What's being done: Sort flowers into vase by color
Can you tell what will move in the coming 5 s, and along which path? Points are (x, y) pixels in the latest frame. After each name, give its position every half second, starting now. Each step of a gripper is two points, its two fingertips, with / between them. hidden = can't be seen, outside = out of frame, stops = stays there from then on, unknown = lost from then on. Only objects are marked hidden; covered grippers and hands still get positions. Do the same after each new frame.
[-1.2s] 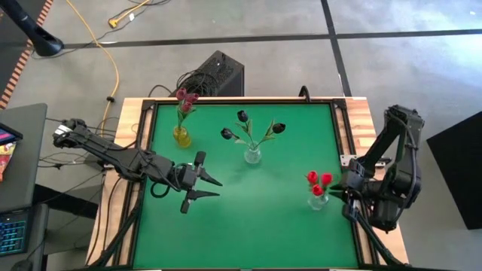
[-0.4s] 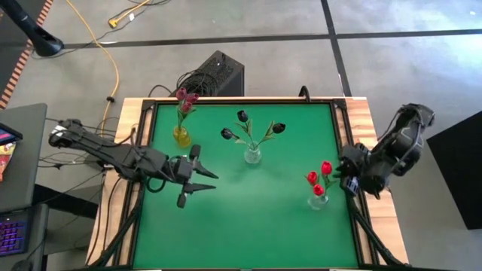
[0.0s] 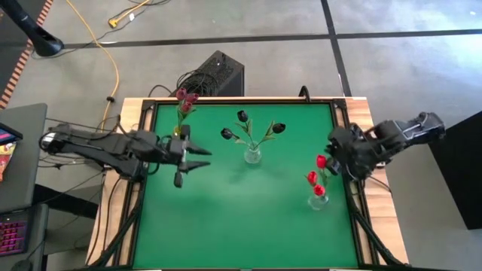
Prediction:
red tulip: (323, 172) (331, 187) (323, 189) stops
robot's left gripper: (212, 155)/(211, 163) (190, 140)/(190, 148) (175, 140)/(175, 148) (171, 146)/(171, 153) (179, 149)/(179, 156) (182, 152)/(182, 159) (185, 155)/(185, 161) (185, 156)/(184, 162) (185, 157)/(185, 163) (187, 156)/(186, 162) (188, 159)/(188, 165)
robot's right gripper: (326, 150)/(328, 147) (314, 125)/(315, 124) (318, 120)/(318, 120) (317, 128)/(317, 127) (319, 124)/(319, 124) (305, 141)/(305, 140) (305, 142)/(305, 141) (302, 144)/(302, 144) stops

